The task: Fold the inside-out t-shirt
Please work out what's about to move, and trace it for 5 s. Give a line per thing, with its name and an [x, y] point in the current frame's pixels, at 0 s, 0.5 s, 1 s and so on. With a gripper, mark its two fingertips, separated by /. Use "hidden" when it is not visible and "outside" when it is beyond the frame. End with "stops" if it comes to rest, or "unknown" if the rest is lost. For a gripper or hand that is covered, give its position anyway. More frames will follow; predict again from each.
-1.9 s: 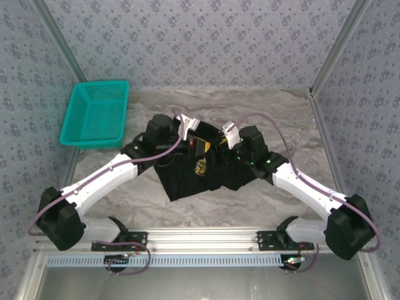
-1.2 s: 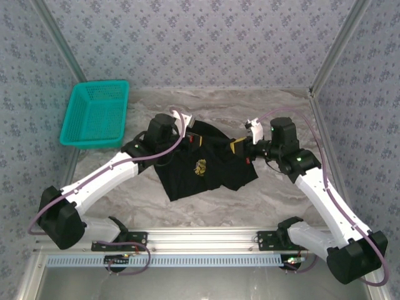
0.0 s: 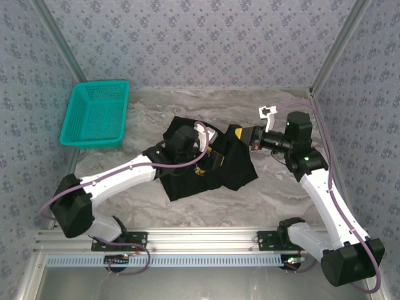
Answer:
robot's left gripper: [211, 151]/[222, 157] [215, 144]/[224, 149] [211, 146]/[213, 147] [219, 155]/[223, 158] [222, 155]/[222, 155] [217, 149]/[222, 154] [226, 153]/[227, 154] [220, 155]/[220, 155] [207, 152]/[207, 152] [199, 148]/[199, 148] [199, 160]/[199, 160]
robot's right gripper: [236, 131]/[237, 131] [238, 132]/[238, 132] [243, 132]/[243, 132] [243, 131]/[243, 131] [244, 131]/[245, 131] [247, 133]/[247, 133] [247, 133]/[247, 133] [253, 135]/[253, 135] [254, 138]/[254, 138] [253, 137]/[254, 138] [240, 149]/[247, 149]

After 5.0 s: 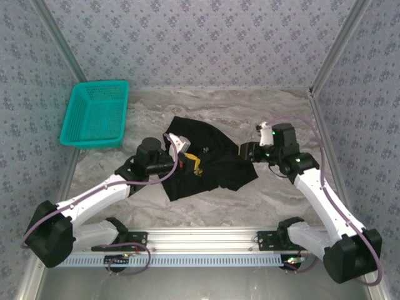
black floral t-shirt: [200, 160] [200, 160] [200, 161] [199, 162] [198, 163] [198, 163] [199, 162] [203, 161] [204, 163] [204, 164] [199, 144]
robot's left gripper: [199, 161]/[199, 161] [197, 163]/[197, 163] [189, 169]/[189, 169] [192, 190]/[192, 190] [190, 194]/[190, 194] [190, 192]/[190, 192] [189, 182]/[189, 182] [212, 166]/[212, 167] [202, 143]/[213, 150] [168, 130]/[182, 128] [176, 127]/[178, 127]
robot's right gripper: [240, 149]/[247, 149] [213, 145]/[229, 140] [227, 158]/[227, 158] [247, 177]/[248, 177] [233, 177]/[243, 176] [225, 176]/[232, 175] [232, 160]/[232, 160] [263, 138]/[264, 138] [255, 135]/[271, 136] [228, 147]/[243, 148] [234, 150]/[234, 150]

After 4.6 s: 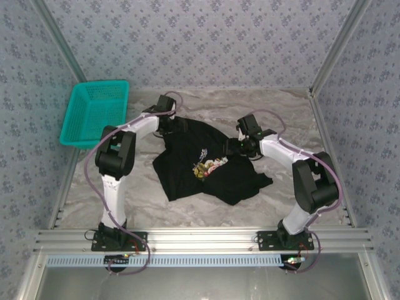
black floral t-shirt: [204, 164] [197, 139] [191, 114] [201, 132] [211, 149] [216, 146] [213, 138] [205, 157] [204, 157] stops
robot's left gripper: [170, 130]/[183, 128] [177, 125]/[177, 125] [147, 80]/[147, 80] [158, 156]/[158, 156] [159, 156]/[159, 156] [158, 149]/[158, 149] [137, 133]/[137, 133] [136, 168]/[154, 163] [212, 143]/[225, 152] [229, 146]/[229, 146] [196, 159]/[196, 159]
robot's right gripper: [227, 150]/[241, 152] [236, 145]/[236, 145] [252, 101]/[252, 101] [261, 161]/[274, 165] [244, 137]/[258, 139] [248, 138]/[249, 138] [263, 112]/[263, 112] [262, 169]/[263, 169] [263, 159]/[264, 159] [266, 158]/[266, 158] [256, 162]/[257, 162]

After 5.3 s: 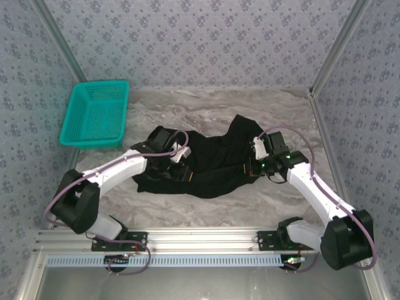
robot's left gripper: [185, 177]/[190, 178] [209, 167]/[220, 179] [221, 165]/[221, 165] [220, 158]/[220, 158] [218, 156]/[218, 156] [213, 151]/[213, 151] [214, 150]/[214, 150] [213, 151]/[213, 151] [206, 143]/[211, 143] [213, 158]/[221, 163] [213, 160]/[221, 165]
robot's right gripper: [246, 169]/[246, 169] [245, 169]/[245, 169] [256, 166]/[264, 166] [226, 176]/[231, 174] [220, 175]/[229, 172] [231, 158]/[232, 158] [216, 177]/[228, 173] [224, 168]/[228, 167] [232, 161]/[233, 161] [230, 155]/[230, 156] [232, 156]/[232, 156]

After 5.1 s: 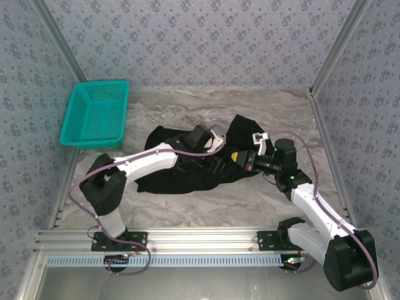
robot's left gripper: [214, 161]/[221, 166] [218, 154]/[218, 154] [218, 156]/[218, 156] [218, 154]/[218, 154] [212, 150]/[212, 150] [198, 143]/[205, 141] [203, 154]/[215, 158] [216, 155]/[217, 155] stops
robot's right gripper: [232, 156]/[232, 156] [239, 154]/[240, 154] [245, 151]/[253, 151] [222, 170]/[228, 166] [228, 164]/[228, 164] [231, 157]/[231, 157] [231, 154]/[231, 154] [235, 154]/[236, 154] [246, 153]/[246, 153] [237, 159]/[244, 156] [219, 163]/[224, 159]

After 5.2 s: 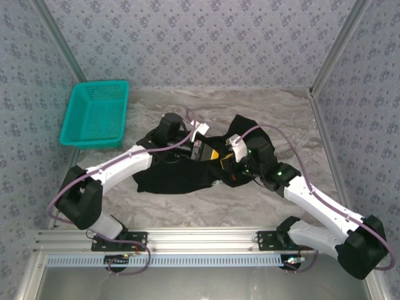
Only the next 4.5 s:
robot's left gripper: [217, 156]/[217, 156] [205, 148]/[210, 148] [203, 154]/[214, 160] [218, 155]/[221, 158] [222, 155]/[226, 158] [224, 151]/[226, 152] [216, 148]/[216, 148] [210, 147]/[210, 147] [213, 140]/[213, 140] [215, 138]/[215, 138]
robot's right gripper: [221, 160]/[222, 160] [226, 156]/[226, 156] [226, 146]/[226, 147] [228, 144]/[228, 144] [229, 143]/[229, 143] [229, 142]/[229, 142] [234, 139]/[237, 140] [223, 157]/[230, 154] [216, 157]/[226, 152] [221, 154]/[224, 151]

